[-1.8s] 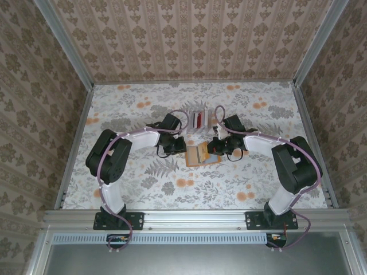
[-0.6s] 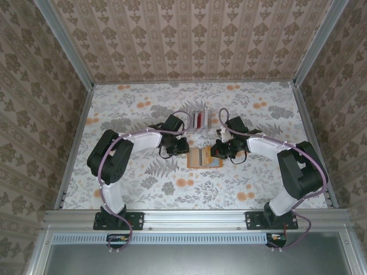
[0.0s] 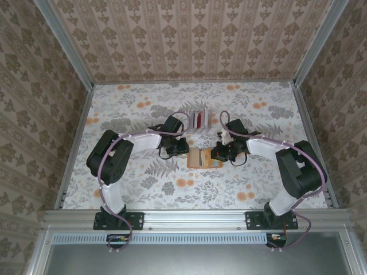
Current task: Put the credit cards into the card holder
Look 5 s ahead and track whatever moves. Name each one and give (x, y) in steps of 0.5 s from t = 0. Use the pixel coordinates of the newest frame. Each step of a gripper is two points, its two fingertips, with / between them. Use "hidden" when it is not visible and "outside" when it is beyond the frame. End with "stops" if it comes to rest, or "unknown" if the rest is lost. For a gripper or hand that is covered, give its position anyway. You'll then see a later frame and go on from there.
gold credit card: (210, 157) (208, 157) (206, 154) (207, 155) (207, 157) (203, 158) (200, 158) (197, 158) (197, 157) (199, 156) (202, 155)
robot's right gripper: (210, 158)/(210, 159) (210, 158)/(210, 158) (211, 155)/(211, 155) (209, 156)/(210, 156) (211, 158)/(211, 158) (208, 160)/(208, 160) (204, 159)/(204, 159) (201, 159)/(201, 159) (201, 159)/(201, 159) (203, 157)/(204, 157) (206, 156)/(210, 156)

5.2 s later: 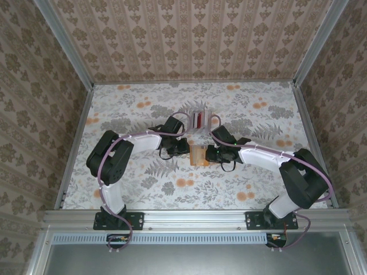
orange card holder: (207, 155) (207, 155) (206, 152) (205, 149) (204, 147) (203, 147) (202, 147) (201, 146) (200, 147) (201, 149) (204, 153)
gold credit card: (202, 155) (202, 155) (199, 153) (197, 150) (197, 149) (196, 149) (196, 149) (194, 148) (193, 148) (197, 154) (207, 160)
robot's left gripper: (186, 153)/(188, 152) (187, 151)/(189, 150) (187, 151)/(189, 150) (187, 150)/(189, 150) (186, 150)/(188, 150) (182, 146)/(184, 146) (182, 136)/(186, 135) (186, 140)/(190, 139) (187, 139)/(190, 138) (184, 150)/(188, 150) (195, 166)/(199, 165)
robot's right gripper: (208, 157)/(211, 157) (210, 166)/(212, 166) (206, 164)/(208, 164) (205, 159)/(207, 159) (204, 156)/(206, 156) (206, 153)/(208, 153) (204, 157)/(206, 158) (203, 155)/(205, 155) (199, 155)/(201, 156) (208, 157)/(213, 159) (218, 156)/(223, 158)

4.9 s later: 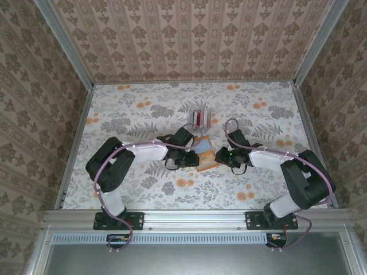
robot's left gripper: (193, 165)/(197, 164) (205, 161)/(208, 160) (199, 144)/(203, 144) (180, 122)/(184, 121) (184, 123)/(189, 121) (185, 125)/(190, 123) stops
robot's right gripper: (218, 159)/(223, 161) (220, 142)/(225, 143) (220, 131)/(225, 132) (207, 118)/(213, 120) (202, 114)/(208, 116) (202, 114)/(208, 117) (201, 115)/(207, 117) (201, 115)/(207, 117) (201, 114)/(207, 116) (203, 114)/(206, 115) (208, 114)/(209, 114)

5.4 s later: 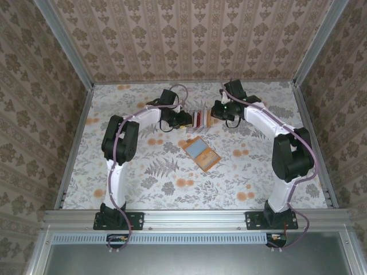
orange card holder: (201, 154) (201, 154) (201, 154) (200, 158) (198, 162) (197, 165) stops
gold credit card: (207, 159) (207, 159) (207, 159) (206, 163) (205, 166) stops
gold credit card: (209, 118) (216, 129) (217, 137) (214, 141) (210, 145) (209, 148) (213, 153) (214, 156) (210, 159) (205, 162) (203, 164)
robot's left gripper: (187, 126)/(192, 124) (184, 130)/(188, 128) (180, 143)/(185, 142) (179, 141)/(184, 140) (178, 141)/(183, 140) (176, 149)/(180, 147) (177, 152)/(184, 152) (177, 155)/(185, 159) (179, 157)/(180, 158) (177, 163)/(177, 163) (177, 163)/(177, 163)
robot's right gripper: (212, 114)/(213, 114) (220, 126)/(220, 126) (220, 134)/(220, 134) (217, 133)/(217, 133) (209, 141)/(209, 142) (214, 144)/(214, 144) (216, 151)/(216, 151) (217, 152)/(217, 152) (212, 156)/(213, 156) (207, 163)/(207, 163) (204, 163)/(204, 163)

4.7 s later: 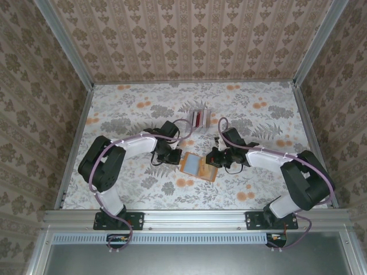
gold credit card: (204, 164) (203, 163) (202, 163) (202, 163) (202, 163) (200, 161) (198, 161) (195, 161) stops
robot's left gripper: (177, 163)/(177, 164) (177, 164)/(177, 164) (169, 161)/(174, 162) (176, 154)/(181, 155) (178, 160)/(181, 160) (179, 162)/(180, 162) stops
robot's right gripper: (205, 163)/(206, 163) (203, 161)/(203, 162) (204, 162)/(204, 162) (204, 162)/(204, 162) (204, 161)/(204, 161) (202, 158)/(202, 158) (201, 159)/(201, 159) (197, 159)/(197, 159) (194, 160)/(194, 160) (197, 161)/(200, 161) (200, 162)/(201, 163)

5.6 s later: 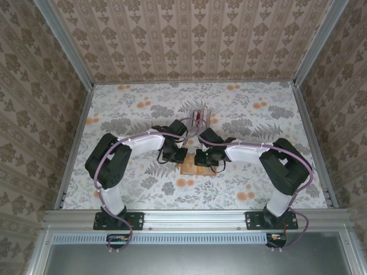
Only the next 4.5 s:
gold credit card: (192, 163) (192, 163) (192, 163) (191, 163) (191, 163) (190, 159) (189, 156) stops
robot's left gripper: (181, 162)/(181, 162) (181, 162)/(182, 161) (173, 161)/(180, 160) (174, 167)/(183, 166) (178, 163)/(178, 163) (180, 156)/(180, 156) stops
robot's right gripper: (196, 163)/(197, 164) (196, 163)/(198, 163) (196, 163)/(197, 163) (195, 163)/(196, 163) (195, 163)/(196, 163) (192, 160)/(198, 161) (189, 161)/(198, 162) (188, 161)/(196, 163) stops

